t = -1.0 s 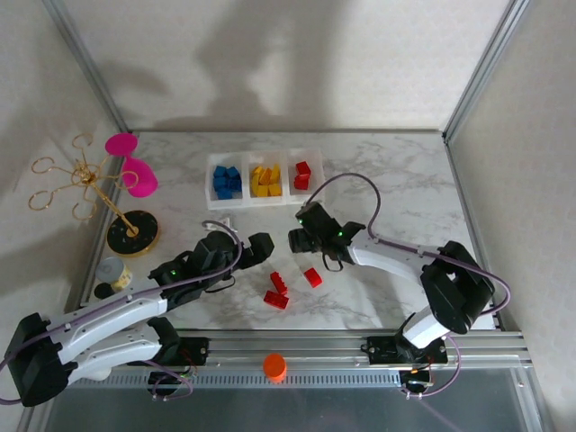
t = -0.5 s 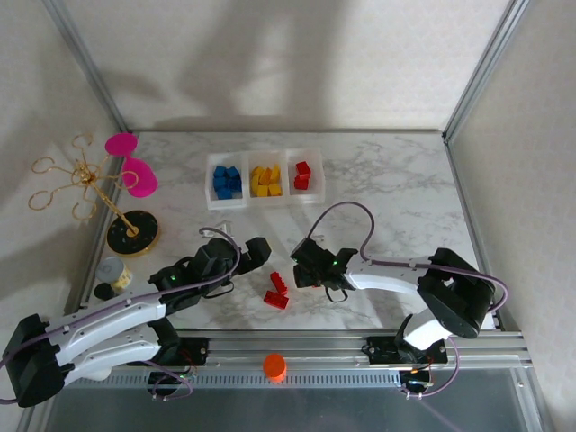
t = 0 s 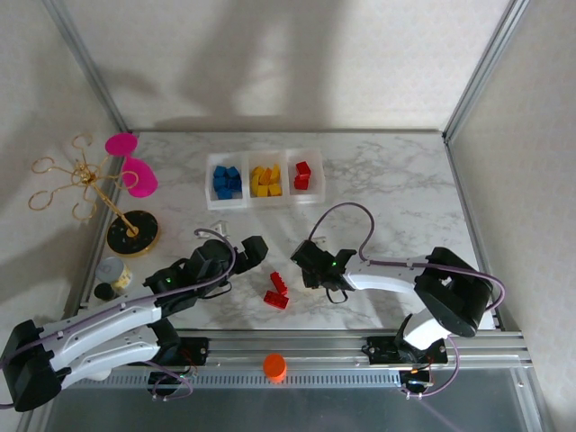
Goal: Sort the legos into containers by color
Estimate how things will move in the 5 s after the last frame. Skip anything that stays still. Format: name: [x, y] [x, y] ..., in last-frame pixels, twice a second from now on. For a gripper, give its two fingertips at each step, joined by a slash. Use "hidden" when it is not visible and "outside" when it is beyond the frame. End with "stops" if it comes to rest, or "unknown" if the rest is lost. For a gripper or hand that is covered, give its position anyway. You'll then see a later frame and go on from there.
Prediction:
long studded red lego brick: [279, 283] [279, 283] [279, 283] [279, 283] [279, 283] [279, 283] [279, 283] [279, 283] [279, 283] [283, 273] [296, 229]
robot's left gripper: [238, 253]/[263, 241] [238, 251]/[263, 240] [243, 237]/[270, 226] [240, 226]/[266, 214] [242, 224]/[268, 213] [233, 232]/[258, 220] [219, 249]/[243, 235] [212, 256]/[236, 241] [211, 259]/[235, 244] [212, 259]/[237, 244] [224, 242]/[249, 228]
robot's right gripper: [310, 275]/[321, 273] [304, 255]/[313, 254] [305, 197]/[314, 198] [304, 160]/[315, 161] [303, 162]/[320, 162] [295, 192]/[316, 190] [274, 241]/[298, 237] [264, 269]/[285, 263] [271, 279]/[283, 276] [279, 270]/[286, 268] [298, 201]/[305, 201]

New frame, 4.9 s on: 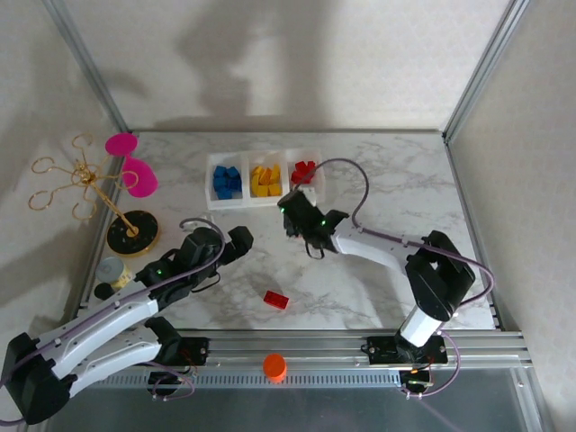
long studded red lego brick: [296, 229] hidden hidden hidden [306, 167] [306, 167] [306, 167] [306, 167] hidden hidden hidden
robot's left gripper: [220, 247]/[246, 233] [235, 226]/[261, 213] [236, 223]/[262, 210] [224, 233]/[249, 221] [212, 254]/[237, 240] [209, 262]/[233, 247] [208, 262]/[231, 246] [208, 263]/[232, 247] [218, 243]/[243, 228] [226, 222]/[252, 208] [218, 218]/[245, 203]
robot's right gripper: [293, 219]/[300, 219] [303, 165]/[309, 165] [300, 165]/[317, 163] [285, 207]/[308, 202] [272, 272]/[293, 259] [268, 308]/[289, 289] [269, 302]/[282, 290] [276, 292]/[283, 286] [285, 212]/[295, 210] [295, 162]/[304, 162] [295, 152]/[321, 152]

